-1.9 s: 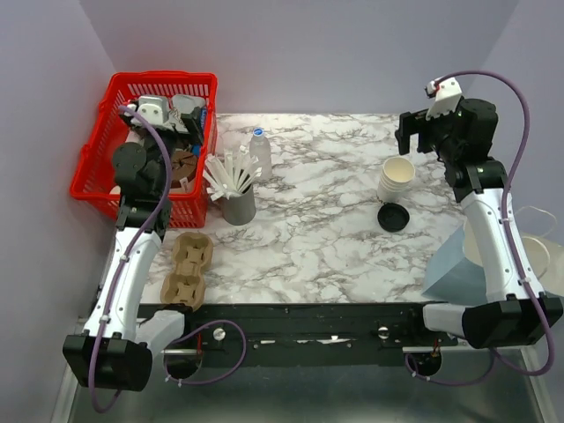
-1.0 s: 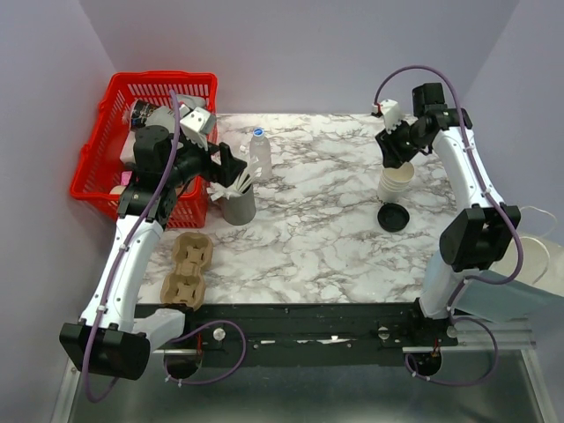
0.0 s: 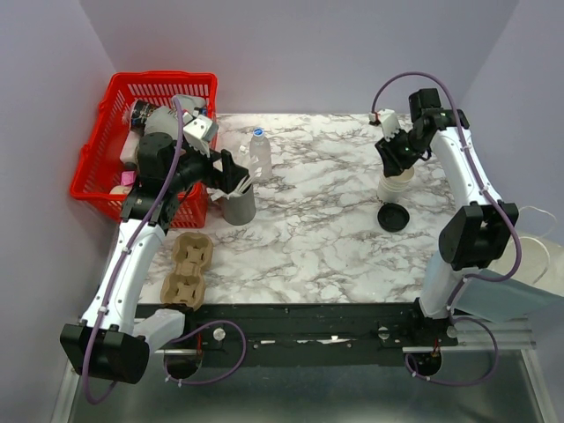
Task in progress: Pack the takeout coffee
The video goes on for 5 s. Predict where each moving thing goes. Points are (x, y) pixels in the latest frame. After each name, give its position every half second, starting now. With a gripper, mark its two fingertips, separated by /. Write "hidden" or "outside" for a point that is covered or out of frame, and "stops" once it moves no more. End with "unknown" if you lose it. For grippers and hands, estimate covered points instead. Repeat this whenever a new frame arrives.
white paper cup: (397, 175) (397, 175) (396, 175) (397, 172) (398, 165) (399, 159) (400, 165) (396, 173) stops
stack of white paper cups: (394, 182) (394, 182) (393, 182) (391, 182) (391, 175) (392, 169) (393, 175) (389, 185) stops
robot's left gripper: (223, 155)/(247, 169) (223, 154)/(248, 168) (223, 153)/(248, 167) (230, 154)/(253, 168) (291, 138)/(313, 152) (342, 154)/(362, 154) (363, 171)/(380, 167) (370, 166)/(387, 162) (368, 172)/(385, 166) stops
robot's right gripper: (385, 175)/(392, 168) (384, 179)/(390, 173) (388, 177)/(389, 177) (396, 169)/(396, 169) (399, 158)/(399, 158) (402, 150)/(402, 150) (399, 158)/(399, 158) (393, 169)/(393, 169) stops

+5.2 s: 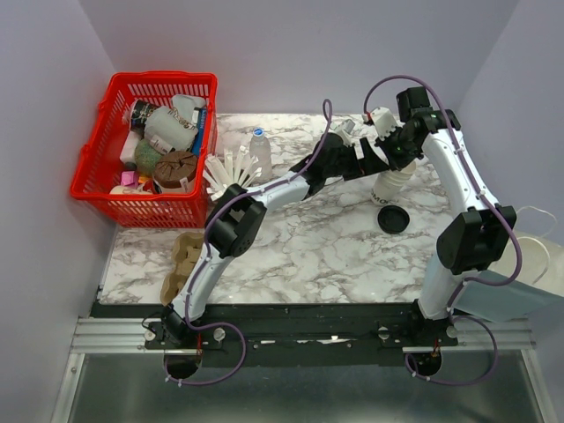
white paper cup: (397, 172) (399, 163) (399, 151) (401, 141) (397, 132) hidden (312, 216) stops
stack of white paper cups: (391, 183) (390, 178) (386, 173) stops
robot's left gripper: (367, 171)/(386, 166) (363, 173)/(382, 168) (367, 163)/(386, 160) (364, 131)/(383, 129) (271, 86)/(293, 87) (199, 103)/(232, 116) (192, 118)/(226, 130) (191, 117)/(225, 129) (208, 112)/(238, 126) (215, 111)/(243, 125) (215, 111)/(243, 124)
robot's right gripper: (392, 168)/(392, 168) (391, 155)/(391, 155) (398, 146)/(398, 146) (405, 135)/(405, 135) (382, 140)/(382, 140) (313, 209)/(313, 209) (314, 228)/(314, 228) (322, 225)/(321, 213) (381, 226)/(384, 218) (396, 233)/(399, 222) (397, 231)/(399, 223)

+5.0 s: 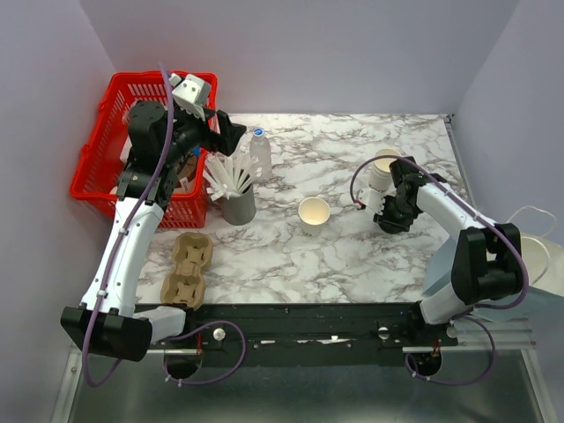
robot's left gripper: (215, 111)/(243, 125) (215, 110)/(244, 123) (215, 110)/(244, 123) (219, 112)/(246, 127) (221, 114)/(248, 128) (221, 113)/(248, 128) (221, 115)/(248, 129) (221, 115)/(248, 130) stops
robot's right gripper: (397, 231)/(398, 222) (398, 229)/(398, 226) (398, 228)/(398, 228) (399, 216)/(400, 214) (394, 227)/(397, 219) (394, 229)/(397, 221) (395, 228)/(397, 222) (395, 228)/(397, 224) (396, 224)/(396, 224) (398, 206)/(398, 205) (396, 230)/(401, 219)

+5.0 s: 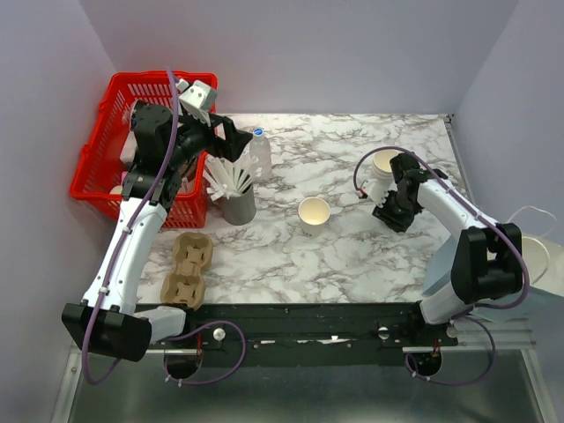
black cup lid: (398, 215) (398, 215) (398, 215) (399, 213) (388, 201) (348, 166) (314, 177) (310, 188) (315, 190) (315, 195) (316, 200)
robot's left gripper: (224, 118)/(251, 133) (224, 118)/(251, 133) (224, 118)/(251, 133) (224, 118)/(251, 133) (225, 121)/(251, 136) (233, 130)/(257, 147) (255, 154)/(274, 180) (269, 170)/(285, 197) (277, 171)/(294, 195) (284, 174)/(301, 196) (287, 182)/(303, 202)
robot's right gripper: (396, 231)/(401, 220) (396, 228)/(400, 219) (397, 226)/(400, 221) (398, 225)/(399, 223) (398, 206)/(398, 206) (359, 169)/(359, 169) (316, 180)/(316, 180) (318, 184)/(318, 184) (323, 185)/(323, 185) (323, 194)/(323, 194) (323, 197)/(323, 197)

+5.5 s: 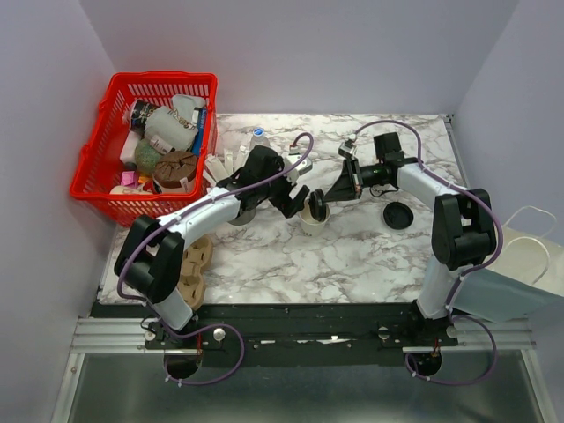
robot's right gripper: (324, 199)/(324, 199) (327, 198)/(327, 198) (330, 198)/(330, 199) (331, 200)/(332, 201) (333, 199)/(335, 201) (334, 201)/(336, 203) (335, 195)/(338, 196) (321, 213)/(325, 206) (315, 214)/(320, 206) (312, 216)/(316, 212) (315, 207)/(315, 207)

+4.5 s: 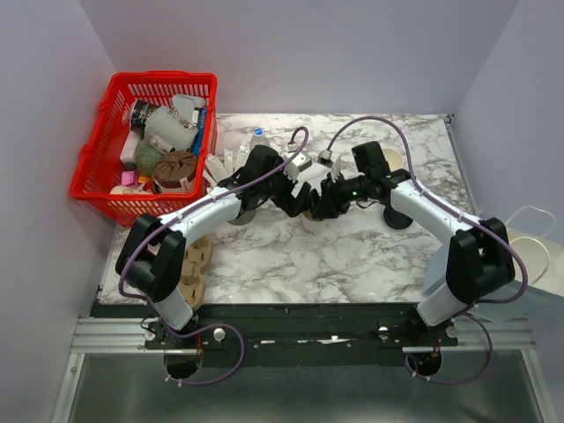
robot's right gripper: (312, 216)/(316, 212) (315, 207)/(315, 207) (321, 201)/(321, 201) (323, 203)/(323, 203) (326, 201)/(326, 201) (329, 199)/(329, 200) (329, 200)/(329, 201) (332, 201)/(332, 203) stops

